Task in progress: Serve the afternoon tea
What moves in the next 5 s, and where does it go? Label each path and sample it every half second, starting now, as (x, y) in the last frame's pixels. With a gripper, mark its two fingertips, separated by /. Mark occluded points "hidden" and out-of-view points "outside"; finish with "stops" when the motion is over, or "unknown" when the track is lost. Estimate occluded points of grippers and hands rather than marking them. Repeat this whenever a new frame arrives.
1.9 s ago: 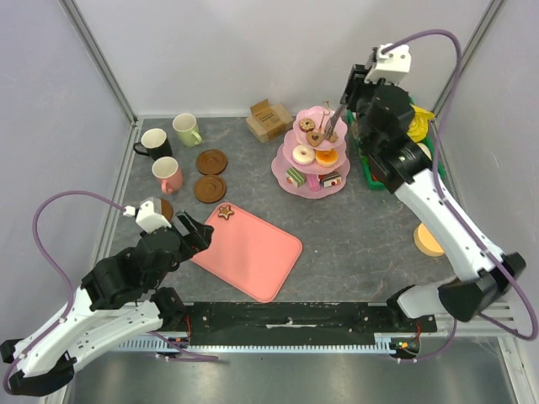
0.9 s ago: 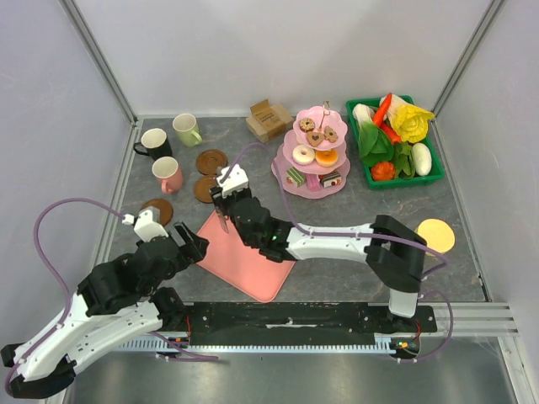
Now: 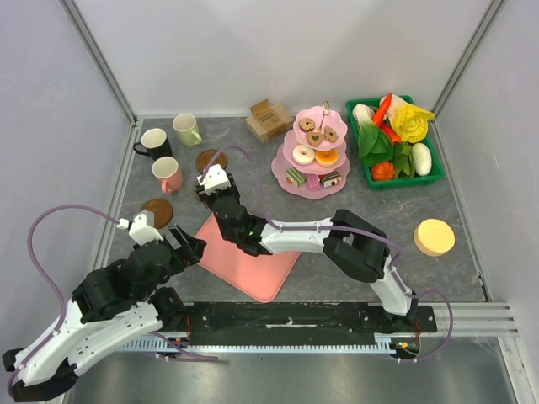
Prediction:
metal tongs: hidden hidden hidden (218, 187) (225, 192) (236, 197) (247, 188) (285, 120) (357, 80) (376, 69) (363, 65)
star cookie: hidden hidden hidden hidden hidden (244, 231) (251, 223) (274, 161) (327, 123) (345, 111) (335, 105)
robot's left gripper: (180, 253)/(204, 242) (181, 253)/(204, 242) (179, 252)/(201, 241) (178, 252)/(199, 241) (177, 252)/(199, 241) (177, 252)/(198, 241) (177, 252)/(199, 241) (183, 246)/(204, 234) (190, 237)/(213, 226) (195, 230)/(218, 221) (197, 227)/(222, 217)
robot's right gripper: (207, 181)/(222, 175) (204, 177)/(218, 172) (205, 172)/(220, 168) (208, 169)/(220, 166) (219, 185)/(228, 181) (228, 183)/(238, 179) (237, 171)/(248, 168) (279, 99)/(291, 99) (360, 57)/(372, 61) (382, 46)/(393, 49) (365, 42)/(375, 44)

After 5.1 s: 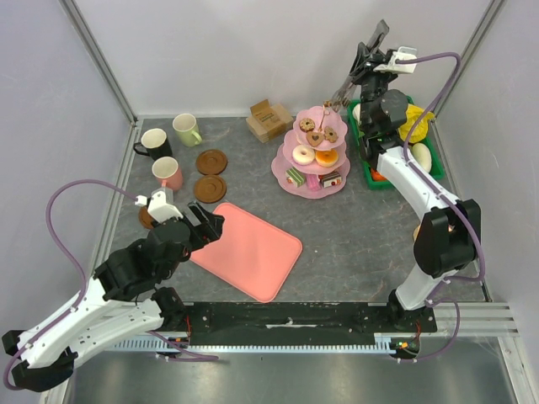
metal tongs: (360, 65) (353, 72) (353, 81) (386, 73) (388, 155) (361, 226) (359, 231) stops
star cookie: (333, 104) (325, 110) (326, 120) stops
robot's left gripper: (197, 227)/(222, 217) (198, 227)/(223, 217) (198, 227)/(223, 217) (199, 227)/(223, 217) (208, 229)/(234, 220) (217, 230)/(244, 222) (185, 218)/(208, 200) (154, 189)/(175, 173) (154, 178)/(174, 169) (159, 174)/(176, 168) (155, 179)/(175, 172)
robot's right gripper: (363, 43)/(373, 44) (354, 51)/(364, 52) (350, 60)/(365, 61) (388, 47)/(404, 52) (388, 130)/(404, 137) (358, 204)/(373, 208) (348, 195)/(375, 201) (358, 188)/(387, 193) (357, 184)/(384, 188) stops

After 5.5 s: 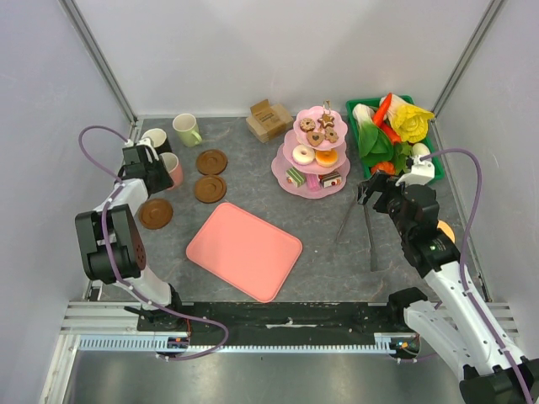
pink mug: (169, 171) (184, 160) (202, 147) (205, 148) stops
light green mug: (187, 130) hidden hidden (187, 130) hidden (187, 130) hidden hidden hidden (185, 135) (183, 156)
robot's left gripper: (165, 184)/(172, 181) (169, 178)/(172, 177) (200, 158)/(203, 158) (201, 159)/(208, 158) (187, 146)/(210, 141) (181, 126)/(202, 115) (187, 137)/(204, 125) (192, 136)/(198, 132) (191, 134)/(193, 133) (182, 111)/(184, 110) (176, 147)/(178, 146)

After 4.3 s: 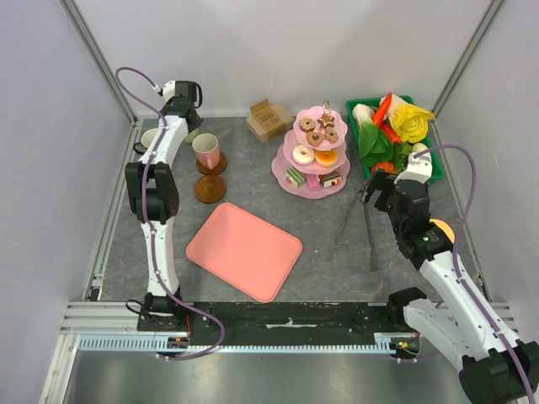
light green mug: (186, 127) (184, 148) (189, 170) (202, 179) stops
robot's left gripper: (188, 127)/(190, 126) (175, 109)/(178, 107) (191, 190)/(194, 189) (201, 178)/(203, 177) (195, 185)/(209, 180) (172, 133)/(201, 130) (141, 128)/(168, 133) (137, 133)/(160, 138) (138, 132)/(161, 137) (143, 141)/(165, 145) (152, 150)/(173, 153)

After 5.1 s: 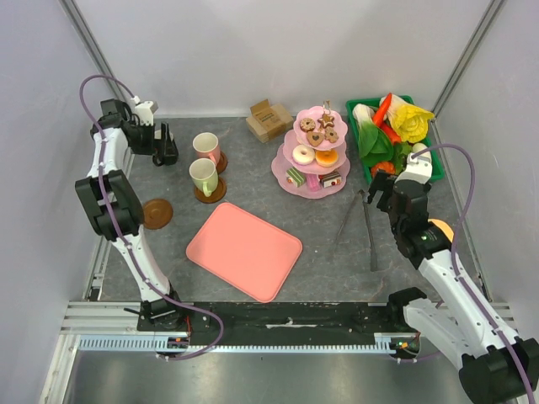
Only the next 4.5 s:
black mug: (163, 148) (163, 148) (163, 148) (159, 154) (153, 164) (149, 178) (151, 202) stops
robot's left gripper: (155, 152)/(176, 153) (155, 155)/(167, 154) (156, 154)/(166, 154) (159, 156)/(162, 156) (156, 157)/(159, 156) (148, 199)/(151, 197) (154, 213)/(156, 211) (145, 212)/(162, 198) (168, 188)/(191, 173) (196, 213)/(221, 203)
robot's right gripper: (371, 185)/(401, 192) (372, 183)/(402, 190) (373, 183)/(403, 190) (374, 182)/(403, 189) (374, 181)/(403, 188) (367, 181)/(396, 186) (364, 182)/(392, 186) (364, 182)/(392, 186) (375, 184)/(404, 193) (382, 201)/(409, 214)

